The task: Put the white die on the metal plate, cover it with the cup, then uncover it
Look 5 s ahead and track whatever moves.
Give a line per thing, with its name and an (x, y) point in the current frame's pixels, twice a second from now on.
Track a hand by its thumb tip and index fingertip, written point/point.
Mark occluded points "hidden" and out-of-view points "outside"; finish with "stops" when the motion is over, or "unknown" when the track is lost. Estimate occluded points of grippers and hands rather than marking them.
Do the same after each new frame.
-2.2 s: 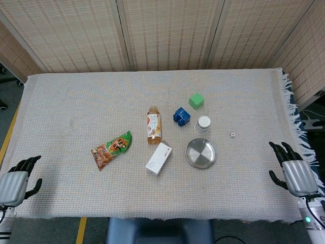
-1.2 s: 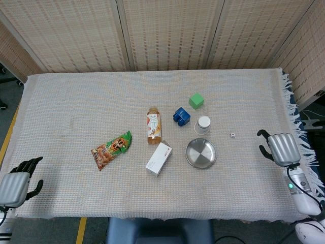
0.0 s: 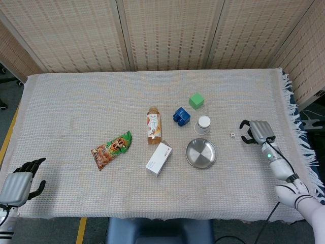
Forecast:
small white die: (233, 135) (233, 135) (233, 135) (233, 135) (233, 135) (234, 135) (231, 135) (214, 139) (204, 147) (201, 152) (201, 152)
right robot hand: (242, 137)/(240, 128) (235, 136)/(234, 129) (233, 137)/(232, 131) (232, 138)/(230, 132) (232, 137)/(231, 132) (234, 137)/(233, 132) (231, 138)/(230, 132) (215, 142)/(213, 137) (204, 150)/(202, 144) (204, 139)/(200, 125) (205, 128)/(203, 112)

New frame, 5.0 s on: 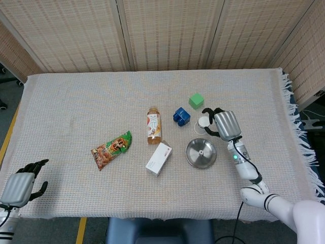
white paper cup: (203, 125) (203, 125) (203, 125) (201, 126) (199, 131) (199, 145) (197, 153) (195, 154) (195, 154) (194, 156) (199, 148)
round metal plate: (201, 153) (201, 153) (201, 153) (201, 153) (201, 153) (201, 153) (198, 158) (196, 159) (197, 157) (197, 156) (199, 154)
right robot hand: (205, 128)/(203, 112) (205, 128)/(202, 113) (205, 129)/(202, 114) (204, 130)/(202, 116) (202, 135)/(199, 121) (203, 149)/(199, 134) (200, 158)/(195, 143) (198, 160)/(194, 145) (198, 159)/(194, 145) (198, 161)/(193, 147) (202, 153)/(198, 139)

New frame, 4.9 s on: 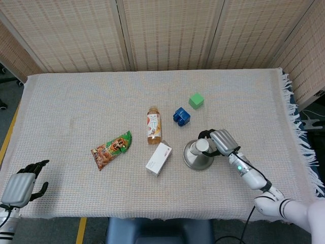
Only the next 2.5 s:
white paper cup: (200, 147) (198, 154) (198, 150) (219, 134) (227, 133) (225, 135)
right robot hand: (203, 152)/(199, 138) (200, 159)/(196, 144) (201, 156)/(196, 141) (221, 141)/(219, 126) (233, 142)/(233, 122) (239, 146)/(238, 119)

